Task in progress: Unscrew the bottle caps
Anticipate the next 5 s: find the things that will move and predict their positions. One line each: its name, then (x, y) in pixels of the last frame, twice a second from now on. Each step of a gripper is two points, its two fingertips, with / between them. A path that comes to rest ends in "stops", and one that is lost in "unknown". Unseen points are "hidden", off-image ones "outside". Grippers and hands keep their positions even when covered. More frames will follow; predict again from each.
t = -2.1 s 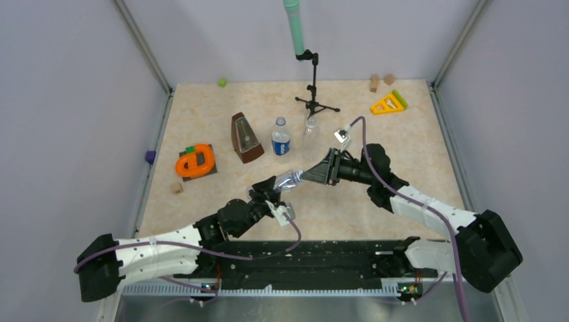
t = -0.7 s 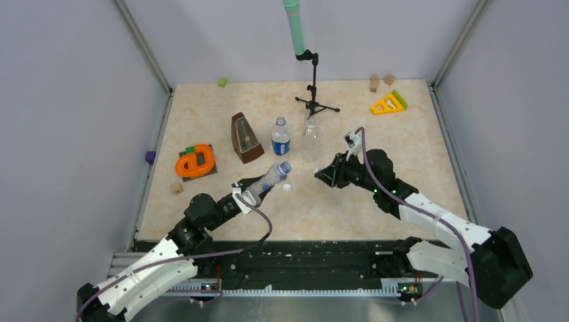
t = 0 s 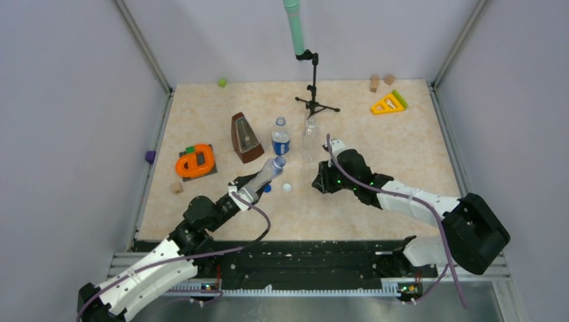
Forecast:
clear plastic bottle with bluish neck: (268, 173) (266, 172) (264, 171) (264, 170) (265, 170) (276, 179) (282, 187) (282, 190) (286, 185) (312, 170) (336, 161)
robot's left gripper: (264, 171)/(271, 179) (263, 171)/(270, 179) (261, 169)/(269, 177) (260, 168)/(267, 176) (260, 168)/(267, 176) (272, 177)/(278, 186) (283, 186)/(286, 196) (283, 186)/(286, 196) (279, 177)/(289, 203) (265, 166)/(282, 190) (251, 161)/(274, 180)
robot's right gripper: (313, 183)/(319, 181) (311, 190)/(317, 187) (301, 188)/(306, 185) (300, 189)/(305, 185) (299, 185)/(311, 178) (306, 170)/(317, 161) (295, 183)/(303, 174) (296, 183)/(299, 179) (298, 180)/(301, 177) (319, 168)/(323, 166) (348, 155)/(354, 156)

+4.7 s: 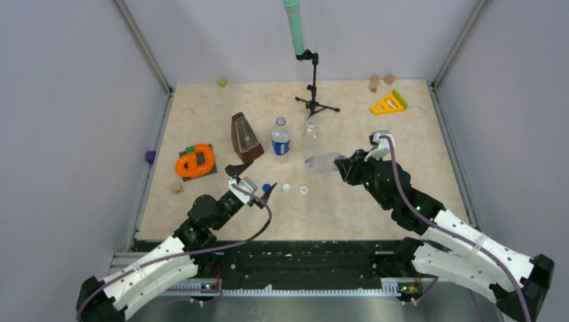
clear plastic bottle with bluish neck: (325, 163) (342, 159) (341, 156) (339, 154) (338, 153) (339, 151) (340, 149) (342, 151) (341, 152) (343, 154) (346, 158)
robot's right gripper: (338, 159)/(344, 159) (346, 151)/(352, 151) (342, 147)/(348, 147) (336, 147)/(347, 146) (334, 147)/(348, 145) (338, 145)/(345, 144) (338, 139)/(346, 138) (340, 140)/(347, 138) (337, 139)/(348, 137) (339, 140)/(351, 138) (340, 141)/(353, 139)

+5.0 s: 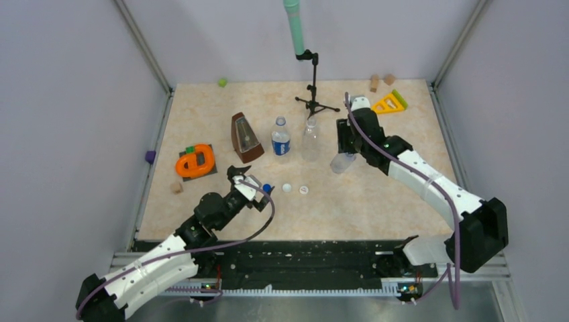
clear plastic bottle with bluish neck: (346, 158) (354, 194) (360, 214) (359, 218) (357, 222) (352, 222) (331, 198) (321, 184) (325, 178) (330, 177) (331, 176)
robot's left gripper: (252, 167)/(273, 186) (253, 167)/(274, 187) (255, 167)/(275, 187) (255, 167)/(275, 186) (254, 166)/(275, 185) (254, 166)/(275, 185) (275, 170)/(291, 193) (300, 188)/(307, 210) (308, 190)/(318, 204) (312, 188)/(321, 198) (314, 185)/(323, 195)
robot's right gripper: (340, 141)/(352, 139) (342, 143)/(355, 141) (347, 188)/(361, 188) (342, 197)/(356, 198) (341, 200)/(356, 200) (343, 207)/(353, 207) (324, 178)/(329, 181) (318, 164)/(320, 168) (331, 159)/(330, 164) (337, 157)/(335, 163) (340, 157)/(337, 163)

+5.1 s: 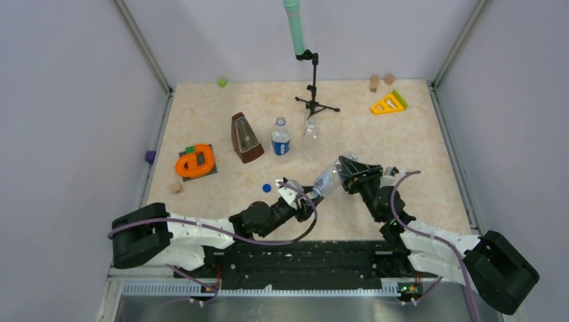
clear plastic bottle with bluish neck: (332, 176) (331, 177) (330, 177) (332, 175) (333, 171) (325, 168) (325, 174) (325, 182) (326, 188) (328, 180) (332, 163)
robot's left gripper: (314, 186)/(323, 195) (314, 186)/(322, 194) (313, 184)/(322, 193) (314, 186)/(317, 190) (311, 181)/(316, 186) (305, 174)/(309, 180) (301, 171)/(304, 178) (305, 181)/(307, 188) (308, 183)/(309, 190) (288, 163)/(302, 188) (270, 158)/(291, 179)
robot's right gripper: (340, 157)/(337, 163) (340, 157)/(337, 163) (337, 158)/(335, 164) (337, 158)/(331, 172) (338, 163)/(336, 178) (335, 175)/(349, 176) (326, 187)/(342, 170) (324, 195)/(334, 171) (319, 191)/(322, 180) (322, 181)/(328, 172) (326, 161)/(335, 158)

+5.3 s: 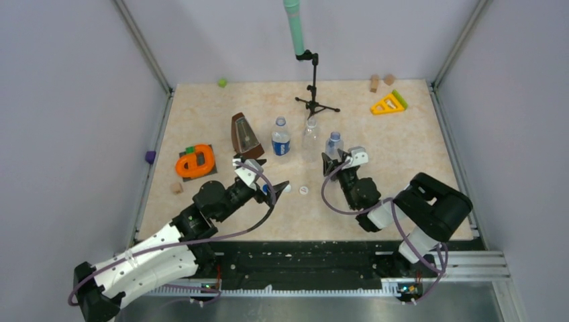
clear plastic bottle with bluish neck: (334, 153) (342, 160) (352, 168) (351, 170) (352, 170) (351, 166) (349, 157) (346, 150) (348, 150) (351, 151) (347, 140)
robot's right gripper: (324, 151)/(337, 148) (323, 155)/(338, 152) (344, 139)/(363, 140) (353, 132)/(373, 137) (340, 148)/(360, 152) (345, 154)/(358, 156) (348, 143)/(361, 145) (340, 134)/(354, 132) (342, 135)/(358, 133) (344, 139)/(363, 137) (347, 143)/(363, 141)

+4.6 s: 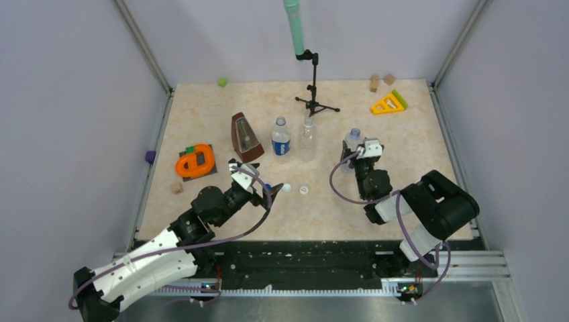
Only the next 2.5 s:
clear plastic bottle with bluish neck: (351, 150) (345, 137) (338, 130) (329, 131) stops
robot's left gripper: (260, 164)/(282, 183) (261, 164)/(283, 182) (259, 163)/(281, 181) (249, 161)/(273, 178) (209, 158)/(238, 159) (189, 154)/(215, 142)
robot's right gripper: (344, 140)/(364, 137) (348, 142)/(363, 140) (358, 114)/(375, 116) (342, 138)/(359, 142) (357, 141)/(377, 147) (373, 144)/(393, 151)

